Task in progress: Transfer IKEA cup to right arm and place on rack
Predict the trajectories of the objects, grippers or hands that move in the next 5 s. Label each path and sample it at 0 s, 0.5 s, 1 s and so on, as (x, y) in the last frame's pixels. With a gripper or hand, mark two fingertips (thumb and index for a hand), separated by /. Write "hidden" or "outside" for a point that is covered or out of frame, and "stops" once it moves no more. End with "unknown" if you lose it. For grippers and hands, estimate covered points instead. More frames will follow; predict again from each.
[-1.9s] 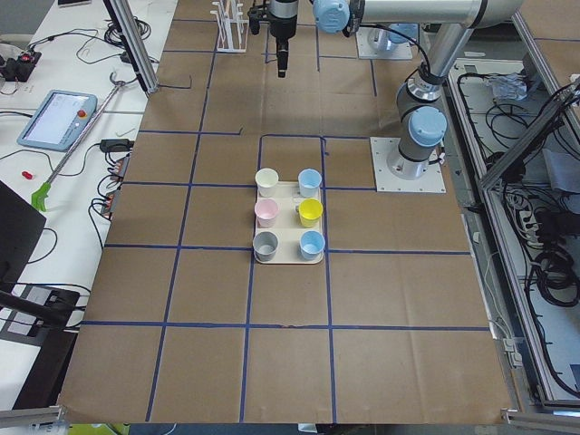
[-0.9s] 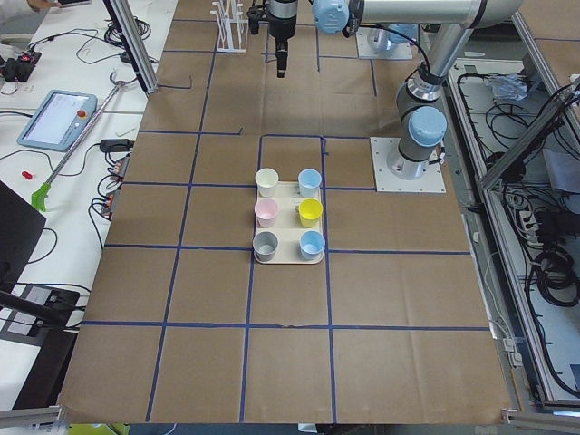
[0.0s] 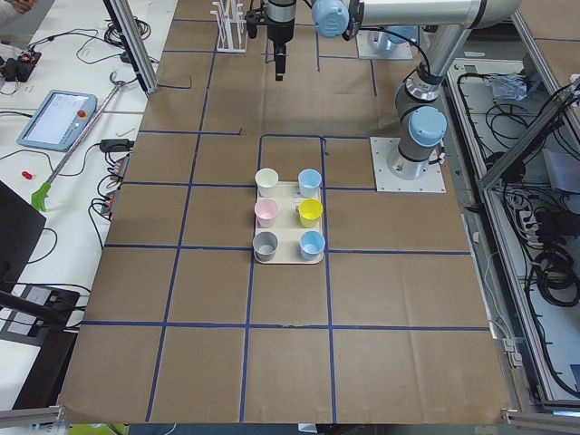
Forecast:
cream plastic cup: (266, 182) (266, 182) (266, 182) (266, 182) (266, 182) (266, 182) (267, 182) (269, 183) (270, 183) (263, 172) (251, 153)
bystander's hand: (25, 8)/(33, 4) outside outside outside outside outside (43, 8)/(49, 3) (47, 12)/(54, 6) (48, 16)/(56, 10) (20, 20)/(21, 13) outside
robot's left gripper: (279, 80)/(278, 62) (274, 112)/(271, 92) (275, 139)/(272, 117) (266, 159)/(263, 137) (265, 168)/(264, 148) (268, 175)/(268, 155) (273, 181)/(273, 161) (273, 181)/(273, 165) (271, 174)/(271, 174) (264, 165)/(264, 165) (252, 143)/(252, 142)

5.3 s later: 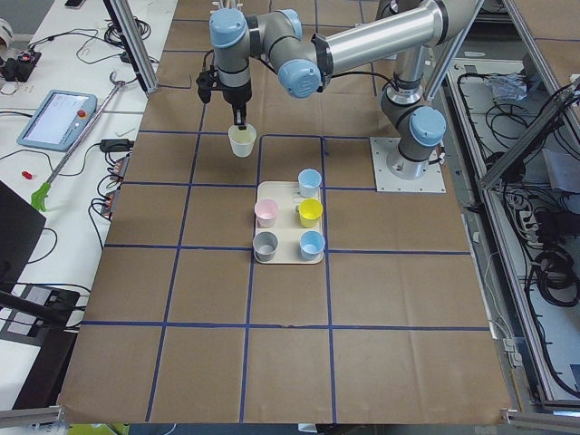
cream plastic cup: (242, 140) (237, 103) (232, 65) (230, 32) (246, 23) (250, 21) (254, 20) stops
robot's left gripper: (244, 130)/(244, 129) (219, 88)/(219, 88) (219, 45)/(219, 44) (240, 26)/(240, 26) (256, 19)/(256, 19) (263, 19)/(264, 18) stops
robot's right gripper: outside outside outside/(268, 4) outside/(269, 2) outside/(269, 4) outside/(269, 8) outside/(269, 9) outside/(274, 18) outside/(273, 18) outside/(271, 19) (251, 1)/(265, 21)

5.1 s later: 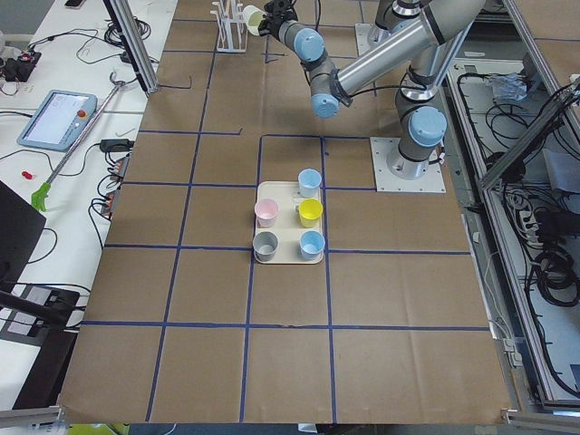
cream plastic cup: (255, 20) (255, 20) (255, 20) (255, 20) (255, 20) (250, 15) (237, 5) hidden hidden hidden hidden
robot's left gripper: (265, 17)/(266, 17) (265, 17)/(266, 17) (265, 17)/(266, 17) (265, 17)/(266, 17) (264, 18)/(266, 17) (256, 22)/(275, 12) (248, 28)/(270, 16) (229, 50)/(248, 34) (216, 63)/(230, 46) (211, 62)/(221, 45) (233, 70)/(237, 52)
robot's right gripper: (249, 1)/(264, 21) (245, 6)/(260, 26) (244, 8)/(259, 27) (245, 11)/(257, 27) (245, 13)/(256, 26) (244, 11)/(255, 25) outside/(242, 15) outside outside outside outside

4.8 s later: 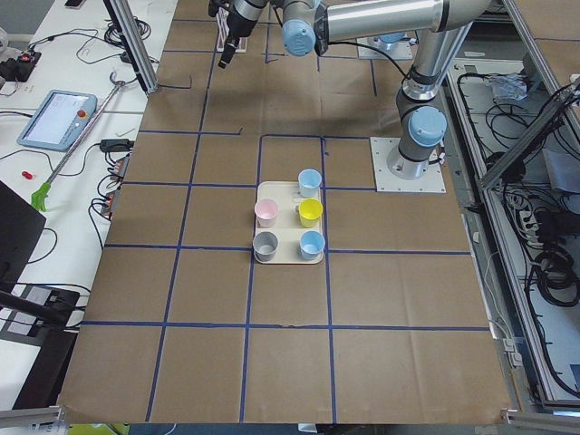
cream plastic cup: hidden hidden (212, 4) (214, 11) (216, 18) stops
robot's left gripper: (222, 67)/(228, 49) (259, 71)/(260, 52) (271, 76)/(271, 58) (277, 103)/(275, 84) (294, 138)/(291, 118) (303, 155)/(301, 133) (306, 165)/(304, 144) (307, 174)/(305, 154) (306, 181)/(305, 160) (309, 182)/(308, 167) (309, 176)/(309, 175)
robot's right gripper: outside outside outside (208, 4)/outside (209, 6)/outside outside outside outside outside/(231, 2) outside/(232, 6) outside/(234, 10)

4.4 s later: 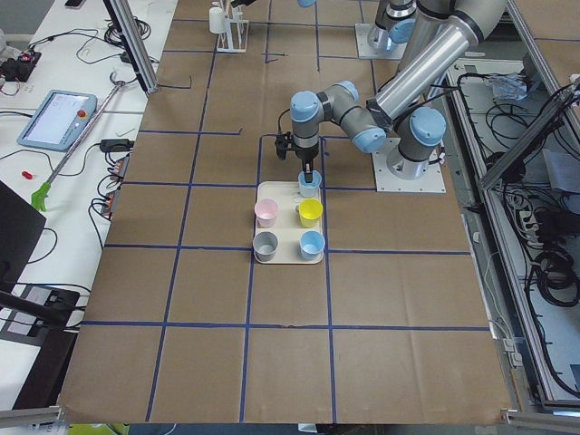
light blue plastic cup: (309, 184) (306, 180) (303, 177) (284, 156) (259, 128) (234, 100) (224, 75) (225, 51) (226, 33) (229, 29) (236, 23)
robot's left gripper: (309, 183)/(308, 165) (310, 177)/(310, 175) (302, 168)/(302, 168) (288, 145)/(288, 145) (265, 129)/(265, 128) (233, 90)/(233, 89) (218, 45)/(218, 44) (225, 32)/(226, 32) (236, 29)/(237, 29) (243, 23)/(244, 23) (246, 20)/(247, 20)
robot's right gripper: outside/(232, 6) outside/(234, 10) outside/(235, 13) outside/(236, 14) outside/(236, 16) outside/(236, 16) outside/(236, 14) outside/(236, 15) outside/(238, 18) (231, 2)/(243, 25) (232, 4)/(244, 27)

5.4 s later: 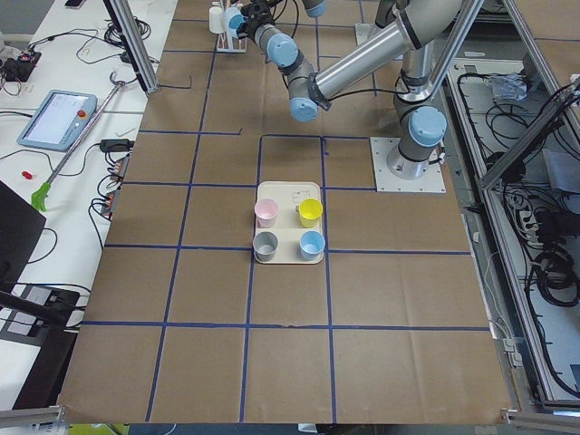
light blue plastic cup: (236, 22) (236, 22) (236, 22) (236, 21) (236, 21) (236, 21) (233, 17) (229, 12) (226, 8) (226, 5) hidden
robot's left gripper: (246, 20)/(247, 19) (246, 20)/(247, 19) (246, 20)/(247, 19) (246, 19)/(247, 19) (243, 19)/(246, 17) (234, 25)/(255, 15) (225, 36)/(247, 23) (212, 53)/(233, 37) (198, 77)/(214, 59) (211, 84)/(223, 69) (233, 74)/(240, 57)
robot's right gripper: (231, 6)/(244, 28) (227, 7)/(240, 30) (226, 8)/(239, 30) (227, 12)/(237, 29) (228, 15)/(238, 31) (228, 15)/(238, 31) (228, 14)/(237, 30) (224, 9)/(234, 26) outside/(224, 10) stops

